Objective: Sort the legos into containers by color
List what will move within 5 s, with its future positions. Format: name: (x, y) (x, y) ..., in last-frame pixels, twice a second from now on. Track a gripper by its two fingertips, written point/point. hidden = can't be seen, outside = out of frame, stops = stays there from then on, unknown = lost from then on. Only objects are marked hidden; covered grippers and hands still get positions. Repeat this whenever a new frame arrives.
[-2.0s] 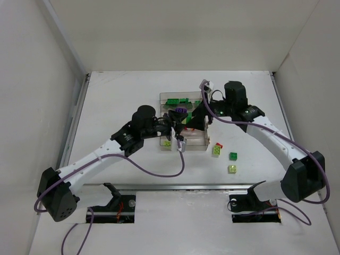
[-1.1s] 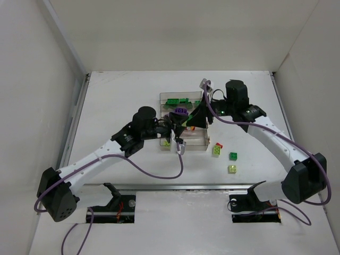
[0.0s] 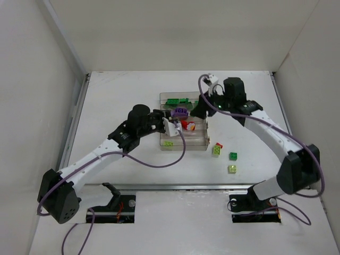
dark green lego brick: (193, 112) (194, 107) (195, 102) (195, 99) stops
robot's left gripper: (170, 111)/(171, 118) (161, 116)/(164, 122) (159, 116)/(162, 122) (166, 121)/(168, 127) (181, 142)/(181, 148) (183, 133)/(182, 147) (179, 120)/(183, 136) (167, 108)/(178, 122) (159, 102)/(173, 116) (156, 108)/(170, 121) (154, 108)/(169, 122)
robot's right gripper: (191, 113)/(196, 108) (187, 90)/(196, 89) (184, 89)/(194, 88) (186, 89)/(200, 88) (213, 104)/(230, 104) (220, 120)/(238, 123) (218, 132)/(233, 136) (213, 145)/(225, 148) (215, 148)/(221, 150) (210, 127)/(216, 128) (189, 135)/(206, 133)

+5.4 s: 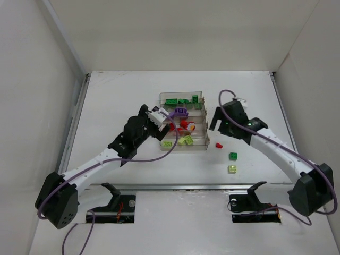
square dark green lego brick: (233, 156) (233, 156) (232, 156) (224, 146) (206, 124) (188, 102) stops
square lime lego brick: (232, 169) (232, 169) (232, 169) (232, 169) (232, 169) (232, 169) (232, 169) (232, 169) (232, 169) (229, 169) (223, 170)
robot's left gripper: (152, 112)/(167, 125) (147, 114)/(163, 127) (144, 114)/(161, 126) (144, 113)/(161, 125) (133, 112)/(151, 121) (126, 113)/(145, 120) (128, 112)/(146, 119) (132, 110)/(151, 118) stops
robot's right gripper: (211, 127)/(228, 132) (224, 150)/(240, 158) (226, 153)/(235, 157) (229, 149)/(235, 152) (192, 85)/(198, 86) (181, 97)/(192, 98) (193, 97)/(210, 99) (221, 156)/(237, 164) (220, 160)/(235, 167) (218, 163)/(230, 168) (212, 165)/(226, 168)

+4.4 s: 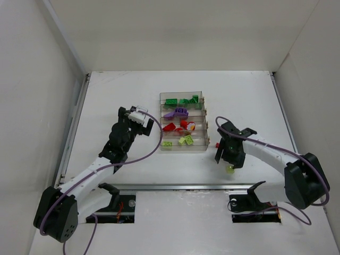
square lime lego brick: (230, 169) (223, 169) (223, 170) (222, 169) (219, 168) (215, 162) (202, 146) (198, 142) stops
robot's right gripper: (218, 162)/(232, 167) (212, 164)/(225, 168) (212, 163)/(229, 169) (214, 165)/(227, 170) (213, 171)/(221, 173) (212, 155)/(220, 157) (196, 136)/(204, 136) (200, 124)/(217, 128) (219, 134)/(232, 143) (215, 144)/(228, 151) (218, 145)/(224, 148)

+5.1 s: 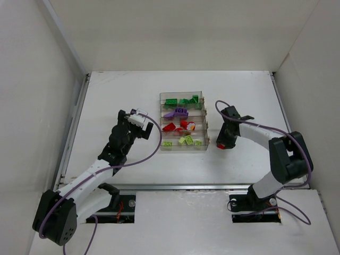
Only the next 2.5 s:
small red lego piece: (221, 146) hidden hidden (192, 125) stops
robot's left gripper: (130, 114)/(149, 122) (134, 110)/(152, 119) (133, 102)/(152, 109) (129, 98)/(148, 106) (99, 118)/(121, 119) (94, 126)/(117, 125)
robot's right gripper: (218, 145)/(224, 147) (212, 116)/(218, 118) (189, 124)/(199, 124) (208, 105)/(224, 112) (241, 111)/(259, 121) (244, 113)/(262, 124)

